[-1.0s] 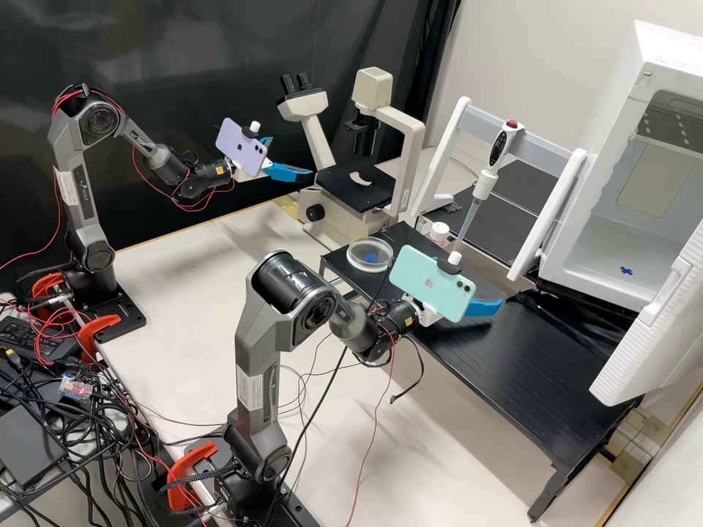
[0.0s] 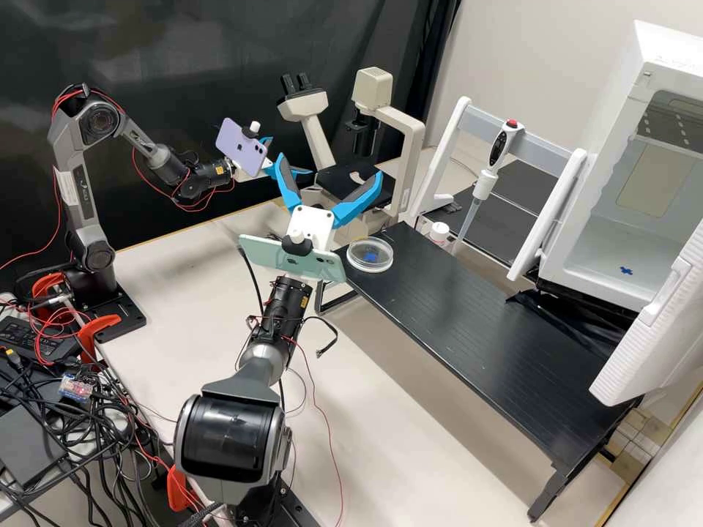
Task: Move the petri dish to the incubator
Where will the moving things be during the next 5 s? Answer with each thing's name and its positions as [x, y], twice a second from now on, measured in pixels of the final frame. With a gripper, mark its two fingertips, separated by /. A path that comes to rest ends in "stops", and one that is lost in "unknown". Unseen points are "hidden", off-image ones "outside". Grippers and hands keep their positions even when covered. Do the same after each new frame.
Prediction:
clear petri dish: [370, 255] [370, 255] [370, 255] [370, 255] [370, 255] [370, 255] [371, 255] [379, 253] [396, 247] [428, 243] [515, 253]
robot's right gripper: [377, 182]/[295, 162] [384, 212]/[312, 194] [389, 242]/[323, 222] [396, 259]/[333, 238] [396, 265]/[334, 246] [393, 263]/[357, 249] [398, 264]/[362, 249] [398, 263]/[362, 247] [398, 262]/[362, 246] [448, 251]/[410, 230] [542, 271]/[502, 243]

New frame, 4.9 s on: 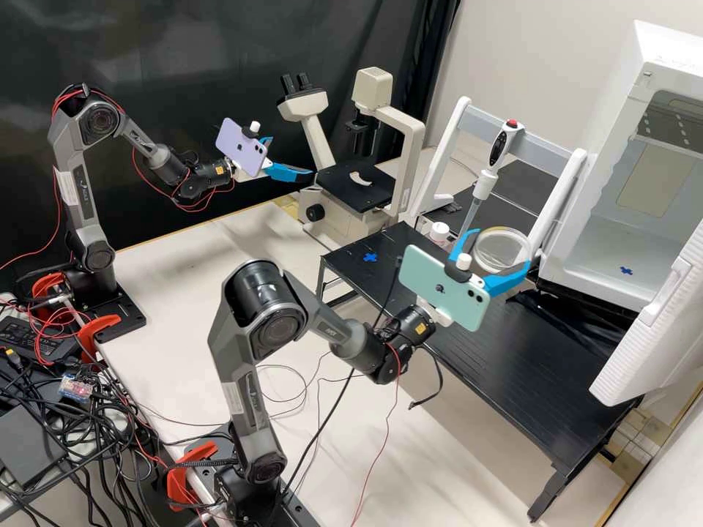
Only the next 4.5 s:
clear petri dish: [501, 250] [570, 265] [604, 273] [618, 276] [620, 274] [625, 268] stops
robot's right gripper: [520, 266]/[481, 239] [591, 284]/[552, 252] [630, 285]/[591, 255] [649, 288]/[611, 258] [648, 283]/[610, 256] [650, 280]/[609, 250] [658, 289]/[593, 245] [658, 295]/[591, 249] [654, 284]/[582, 232] [559, 239]/[483, 193]

